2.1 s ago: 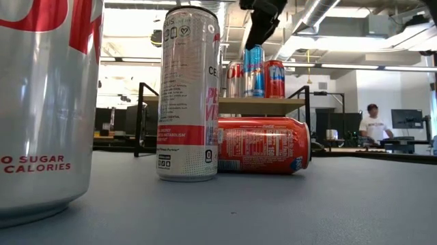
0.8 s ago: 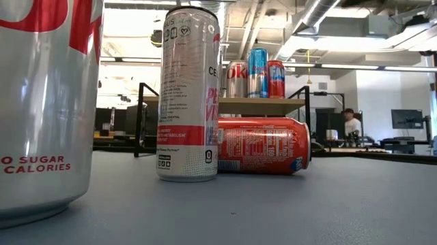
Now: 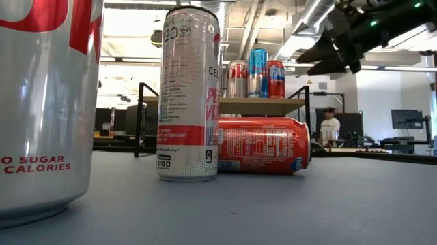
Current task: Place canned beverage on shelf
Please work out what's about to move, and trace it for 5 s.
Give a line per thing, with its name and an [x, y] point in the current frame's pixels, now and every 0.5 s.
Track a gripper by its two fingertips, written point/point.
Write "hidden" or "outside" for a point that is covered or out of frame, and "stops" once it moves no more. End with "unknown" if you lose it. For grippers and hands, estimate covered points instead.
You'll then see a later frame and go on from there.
blue Red Bull can: [257, 73] [257, 73] [257, 73] [257, 73] [253, 73] [248, 73] [244, 73] [242, 73] [233, 72] [217, 71] [217, 71]
robot's right gripper: [299, 62]/[307, 72] [279, 73]/[291, 75] [275, 75]/[276, 75] [275, 79]/[275, 79] [266, 91]/[266, 91] [262, 87]/[262, 87] [257, 83]/[257, 83] [255, 82]/[256, 82] [239, 87]/[239, 87] [233, 79]/[233, 79] [232, 80]/[232, 80]

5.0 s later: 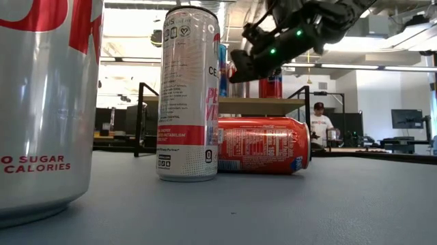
robot's right gripper: [232, 80]/[232, 80] [214, 81]/[214, 81] [220, 79]/[220, 79] [217, 79]/[217, 79] [214, 75]/[214, 75] [216, 73]/[216, 73] [213, 71]/[213, 71] [210, 77]/[210, 77] [213, 70]/[213, 70] [211, 74]/[211, 74] [208, 71]/[208, 71]

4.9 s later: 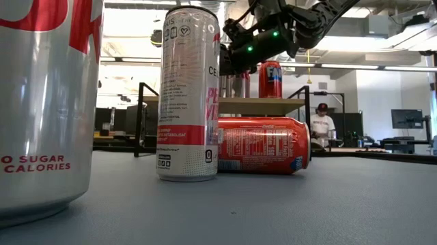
robot's right gripper: [209, 72]/[209, 72] [207, 70]/[207, 70] [208, 68]/[208, 68] [209, 75]/[209, 75] [206, 79]/[206, 79] [205, 83]/[205, 83] [203, 82]/[203, 82] [201, 78]/[201, 78] stops

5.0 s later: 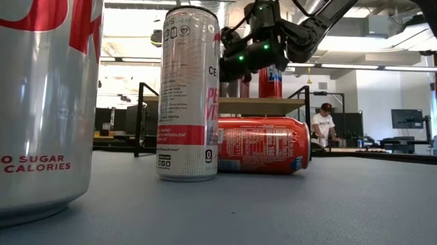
robot's left gripper: outside outside outside outside outside outside outside outside [169, 5]/outside [183, 19]/outside [193, 19]/outside
robot's right gripper: [203, 77]/[203, 77] [201, 71]/[201, 71] [196, 84]/[196, 84] [196, 83]/[196, 83] [193, 82]/[193, 82] [211, 42]/[211, 42] outside outside outside outside outside

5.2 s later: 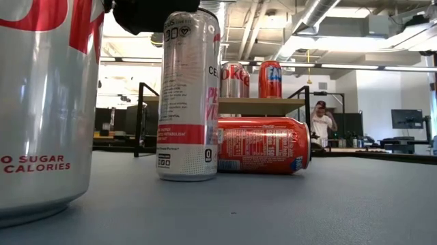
white Celsius Peach Vibe can: [189, 94] [191, 95] [187, 94] [186, 94] [191, 94] [191, 93] [181, 90] [140, 80] [162, 71] [165, 85] [170, 97]
robot's left gripper: [201, 30]/[203, 12] [195, 56]/[191, 47] [189, 52]/[178, 49] [189, 31]/[177, 18] [191, 36]/[181, 20] [206, 62]/[201, 50] [202, 69]/[191, 63] [164, 46]/[108, 28] [194, 40]/[152, 30] [178, 44]/[133, 42] [201, 78]/[157, 79]
robot's right gripper: outside outside outside outside outside outside outside/[248, 7] outside outside outside outside/[204, 5]

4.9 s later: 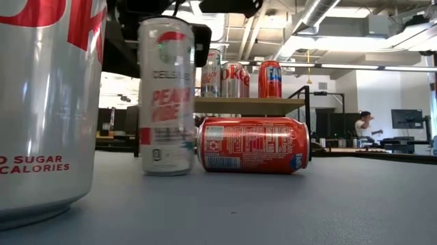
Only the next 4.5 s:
white Celsius Peach Vibe can: [167, 96] [179, 100] [185, 101] stops
robot's left gripper: [191, 80]/[146, 80] [205, 77]/[162, 79] [203, 81]/[162, 81] [181, 67]/[147, 57] [137, 3]/outside outside outside outside stops
robot's right gripper: outside/[203, 7] outside/[208, 11] outside/[210, 16] outside/[208, 14] [207, 14]/[181, 19] [212, 47]/[179, 45] [203, 35]/[172, 33] [198, 32]/[165, 34] [199, 58]/[168, 59] [194, 59]/[174, 61]

